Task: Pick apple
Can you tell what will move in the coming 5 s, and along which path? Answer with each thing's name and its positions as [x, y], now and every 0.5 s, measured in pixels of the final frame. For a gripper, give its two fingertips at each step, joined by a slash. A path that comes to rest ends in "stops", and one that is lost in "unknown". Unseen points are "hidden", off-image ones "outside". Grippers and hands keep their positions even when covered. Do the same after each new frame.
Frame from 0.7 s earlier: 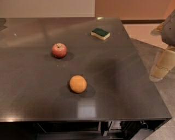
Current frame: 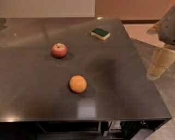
robot gripper: [152, 78]/[149, 32] [134, 70]/[131, 27] [115, 63]/[113, 22] [95, 57]/[94, 19] [76, 54]/[77, 20] [61, 56]/[65, 26] [54, 59]/[59, 31] [54, 61]/[59, 37] [57, 61]/[61, 41] [59, 59]/[62, 46] [60, 56]/[63, 45]

